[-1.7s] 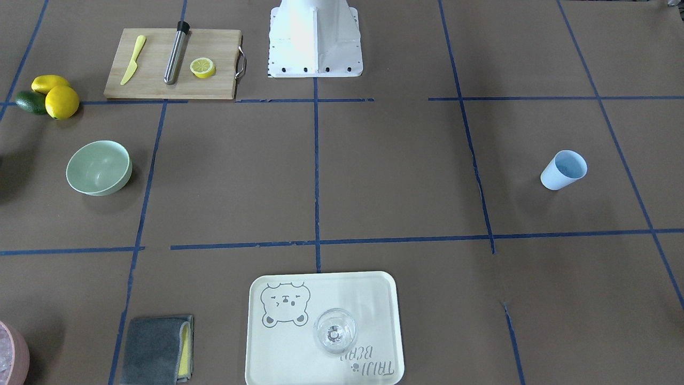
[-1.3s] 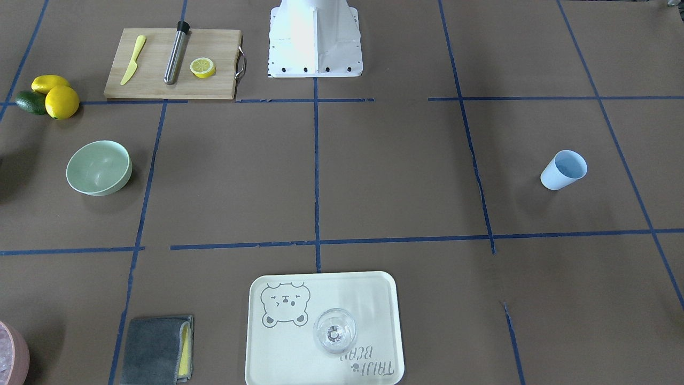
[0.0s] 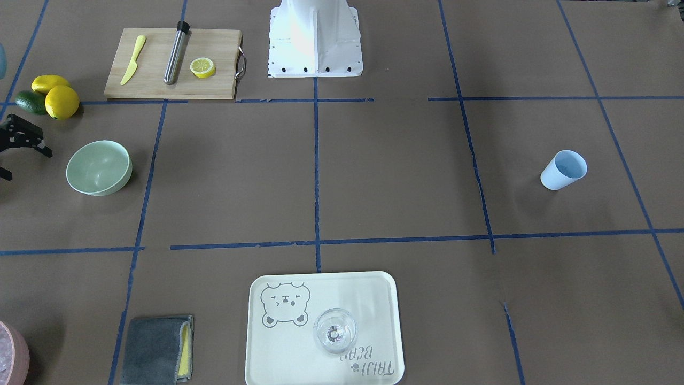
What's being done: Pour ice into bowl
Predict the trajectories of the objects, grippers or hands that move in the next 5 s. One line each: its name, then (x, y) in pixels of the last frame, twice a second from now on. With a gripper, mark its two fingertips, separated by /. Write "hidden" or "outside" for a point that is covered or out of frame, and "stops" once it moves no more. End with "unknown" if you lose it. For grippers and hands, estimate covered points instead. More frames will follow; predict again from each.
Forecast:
green bowl: (99, 168) (99, 168) (99, 168) (153, 169) (208, 170) (300, 173) (392, 175) (397, 174) stops
robot's right gripper: (49, 156)/(12, 178) (83, 171)/(47, 192) (92, 178)/(69, 193) (90, 185)/(89, 186) (179, 186)/(177, 187) (299, 177)/(297, 178) (370, 178)/(369, 178) (381, 175)/(370, 176) (369, 196)/(330, 202) (232, 238)/(186, 254) (25, 257)/outside

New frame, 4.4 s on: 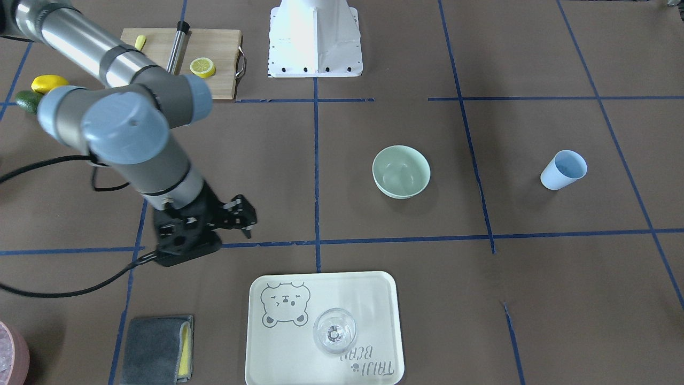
robot's left gripper: outside outside outside outside/(664, 155) (664, 153)/(618, 143) (613, 149)/(573, 145) (599, 148)/(561, 147) (589, 151)/(551, 151) (579, 159)/(543, 160) (580, 165)/(544, 166) (584, 170)/(549, 172)
robot's right gripper: (253, 234)/(208, 248) (48, 257)/outside outside outside outside stops

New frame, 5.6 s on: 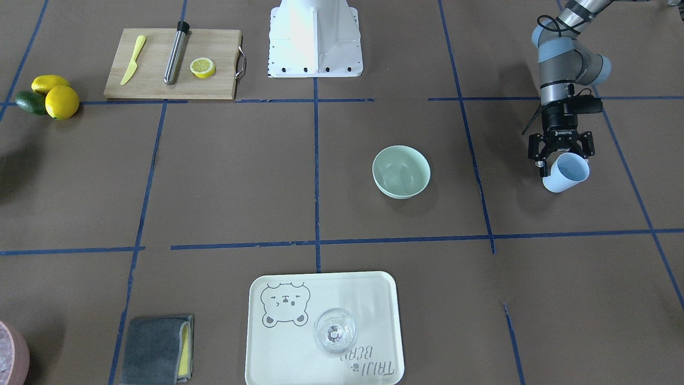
light blue cup: (565, 172) (567, 173) (566, 173) (559, 172) (537, 171) (504, 171) (470, 171) (453, 169) (444, 166) (437, 161) (432, 156)
robot's left gripper: (580, 177)/(546, 180) (580, 183)/(545, 186) (577, 187)/(545, 190) (564, 189)/(538, 190) (536, 180)/(505, 177) (502, 190)/(471, 187) (487, 194)/(461, 194) (466, 189)/(449, 192) (455, 184)/(449, 189) (437, 175)/(442, 182) (431, 174)/(442, 180)

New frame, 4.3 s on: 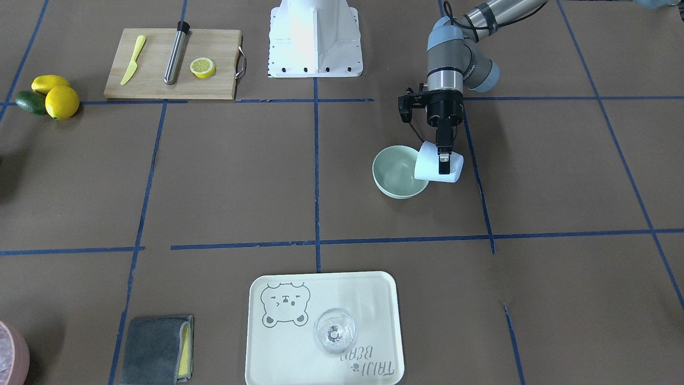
light blue cup: (438, 164) (434, 158) (430, 152) (428, 148) (426, 144) (425, 141) (473, 147) (531, 156) (579, 163) (592, 164) (582, 166)
robot's left gripper: (444, 179)/(445, 185) (432, 174)/(442, 180) (431, 171)/(442, 178) (435, 159)/(430, 169) (422, 161)/(397, 160) (423, 166)/(395, 156) (489, 177)/(463, 171) (556, 176)/(533, 174) (587, 181)/(565, 181) (599, 181)/(576, 182) (585, 180)/(562, 182)

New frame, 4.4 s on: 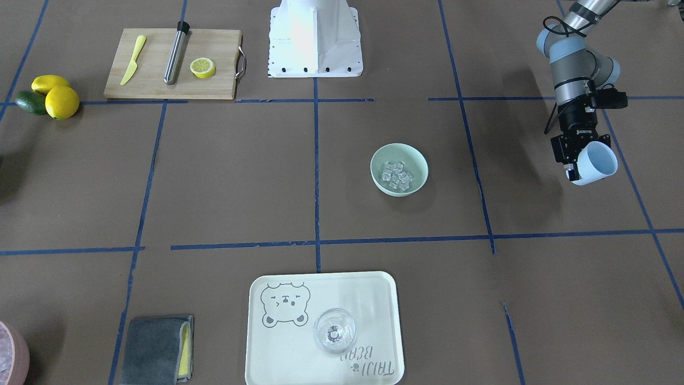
light blue cup: (593, 164) (583, 166) (572, 168) (566, 169) stops
robot's left gripper: (599, 180)/(576, 182) (587, 180)/(563, 182) (577, 181)/(554, 182) (581, 178)/(549, 179) (581, 174)/(548, 174) (594, 169)/(557, 166) (638, 175)/(592, 171) outside/(664, 171) outside outside outside

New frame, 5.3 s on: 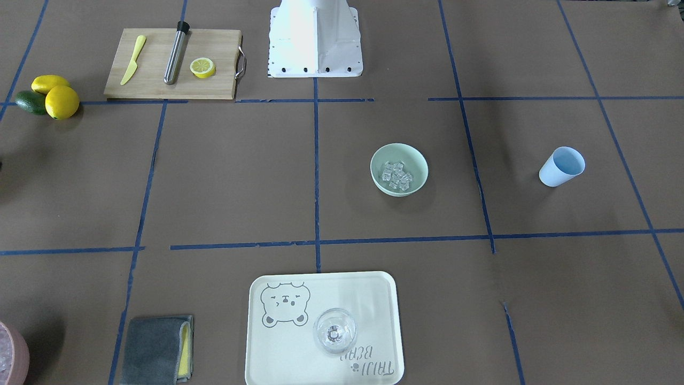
green bowl: (399, 170) (399, 170) (399, 170) (399, 170) (399, 170) (399, 170) (361, 180) (316, 193) (261, 200) (178, 190) (96, 181)
clear ice cubes: (397, 176) (397, 176) (397, 176) (397, 176) (397, 176) (397, 176) (361, 186) (318, 199) (266, 205) (186, 195) (105, 185)
robot's right gripper: (0, 170)/outside (164, 162)/(121, 185) (298, 158)/(256, 175) (375, 173)/(335, 182) (381, 175)/(348, 181) (378, 176)/(366, 178) (378, 174)/(376, 174) (330, 200)/(328, 200) (220, 213)/(218, 214) (98, 210)/(97, 211) (29, 192)/(28, 193)

